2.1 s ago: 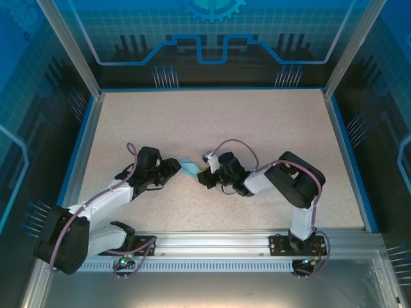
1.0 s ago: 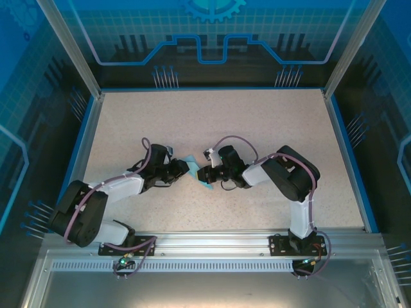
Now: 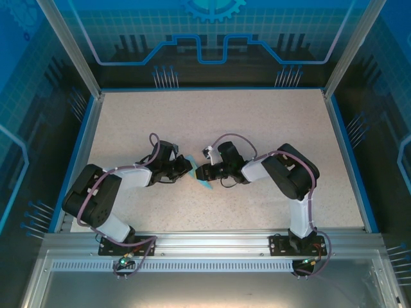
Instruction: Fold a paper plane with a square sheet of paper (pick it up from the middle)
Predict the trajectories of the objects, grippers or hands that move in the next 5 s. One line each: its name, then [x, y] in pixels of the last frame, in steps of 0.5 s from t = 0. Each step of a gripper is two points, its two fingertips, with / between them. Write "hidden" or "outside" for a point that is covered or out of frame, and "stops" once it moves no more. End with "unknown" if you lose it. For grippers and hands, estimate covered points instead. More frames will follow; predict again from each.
robot's right gripper: [194, 175]/[196, 175] [196, 175]/[199, 175] [200, 177]/[201, 177] [199, 178]/[200, 178] [199, 180]/[201, 179] [201, 178]/[203, 178] [201, 181]/[201, 181] stops

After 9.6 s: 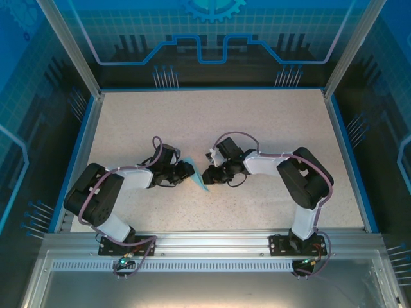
robot's right gripper: [203, 183]/[206, 183] [201, 185]/[205, 185] [203, 187]/[204, 187] [204, 187]/[204, 187] [204, 186]/[204, 186] [205, 186]/[205, 186] [204, 186]/[205, 186] [206, 186]/[206, 187] [206, 188]/[207, 188] [208, 191]/[209, 191] [209, 190]/[211, 190]

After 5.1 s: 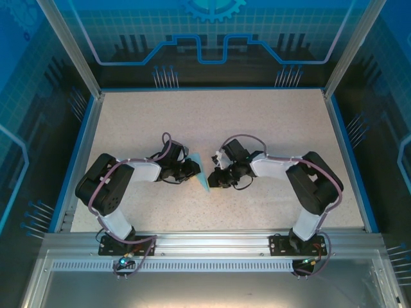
robot's left gripper: [196, 174]/[199, 172] [197, 174]/[199, 172] [197, 174]/[199, 172] [197, 175]/[200, 173] [197, 175]/[200, 173] [197, 173]/[200, 171] [194, 161]/[198, 160] [193, 163]/[195, 163] stops
robot's right gripper: [208, 187]/[211, 187] [200, 184]/[200, 184] [203, 188]/[204, 188] [212, 197]/[213, 197] [203, 180]/[204, 180] [205, 185]/[205, 185] stops

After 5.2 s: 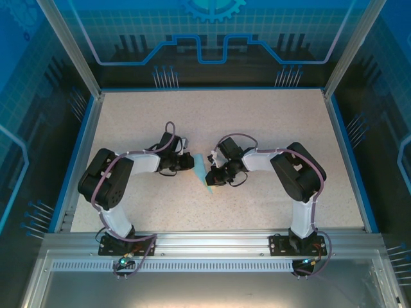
robot's left gripper: [190, 164]/[192, 164] [185, 160]/[188, 160] [177, 153]/[181, 152] [193, 164]/[195, 164] [202, 177]/[203, 177] [202, 179]/[203, 179] [196, 171]/[196, 171] [192, 165]/[193, 165] [187, 159]/[187, 159] [181, 148]/[182, 148] [194, 160]/[195, 160]

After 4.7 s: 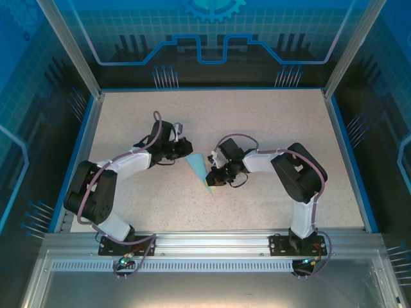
light blue folded paper plane: [200, 168] [200, 168] [200, 168] [201, 168] [201, 168] [201, 168] [201, 167] [200, 166] [201, 165] [206, 162] [211, 158]
robot's left gripper: [190, 149]/[192, 149] [193, 164]/[193, 164] [193, 164]/[193, 164] [193, 163]/[194, 163] [194, 163]/[194, 163] [194, 163]/[194, 163] [192, 163]/[194, 162] [189, 164]/[201, 161] [195, 164]/[207, 162] [194, 167]/[200, 166] [197, 163]/[197, 163]
robot's right gripper: [208, 186]/[208, 186] [208, 186]/[208, 186] [208, 183]/[208, 183] [201, 177]/[201, 177] [204, 183]/[204, 183] [208, 193]/[208, 193] [214, 191]/[217, 190] [231, 166]/[244, 168] [231, 167]/[250, 168] stops

